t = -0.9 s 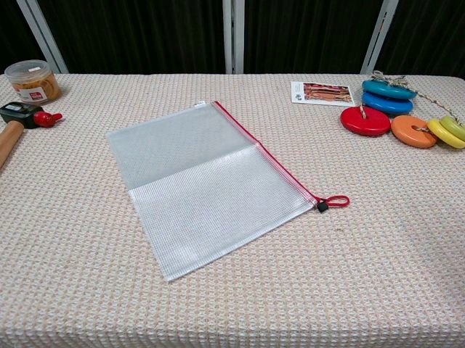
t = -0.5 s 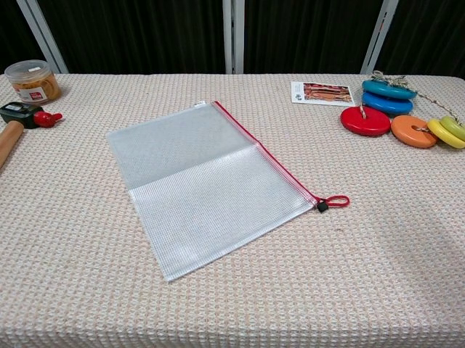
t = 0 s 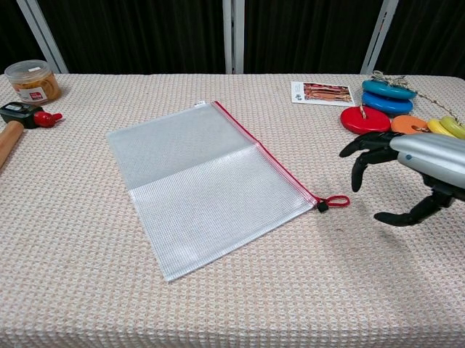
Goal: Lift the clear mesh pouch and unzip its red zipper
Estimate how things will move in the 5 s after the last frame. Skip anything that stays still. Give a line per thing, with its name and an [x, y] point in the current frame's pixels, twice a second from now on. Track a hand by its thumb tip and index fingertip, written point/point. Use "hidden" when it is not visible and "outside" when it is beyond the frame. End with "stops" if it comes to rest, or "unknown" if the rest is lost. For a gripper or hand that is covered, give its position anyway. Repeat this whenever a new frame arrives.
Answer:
clear mesh pouch with red zipper: [204, 183] [204, 183] [204, 183] [204, 183] [180, 163] [148, 124] [122, 111] [118, 109] [116, 107] [112, 104] [100, 96]
left robot hand: outside outside outside outside [17, 99]/[48, 21] [72, 51]/[95, 4] [116, 15]/[121, 6] [129, 7]/[118, 15] [120, 2]/[113, 13] [114, 1]/[105, 10] [99, 0]/[91, 7]
right robot hand: [375, 216]/[355, 190] [352, 211]/[340, 197] [338, 205]/[334, 200] [331, 174]/[328, 172] [264, 50]/[258, 48] outside outside outside outside outside outside

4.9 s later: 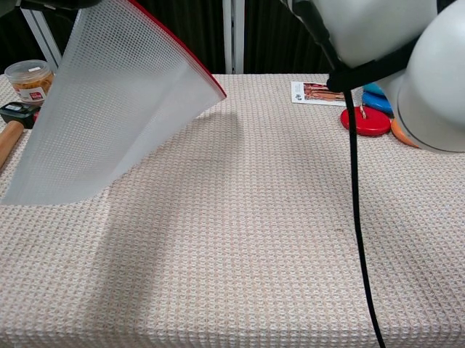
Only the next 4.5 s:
clear mesh pouch with red zipper: [103, 99] [87, 87] [82, 81] [79, 77] [84, 77] [110, 78] [139, 82] [153, 87] [161, 86] [163, 117]
left robot hand: [99, 0]/[91, 7] outside outside outside outside outside outside [63, 1]/[71, 2] [66, 1]/[74, 6] [84, 56]/[100, 30]
right robot hand: outside outside outside [170, 0]/[165, 0] [187, 2]/[182, 0] [238, 20]/[234, 17] [298, 51]/[293, 49] [340, 78]/[335, 76] [363, 88]/[357, 86] [371, 111]/[355, 101]

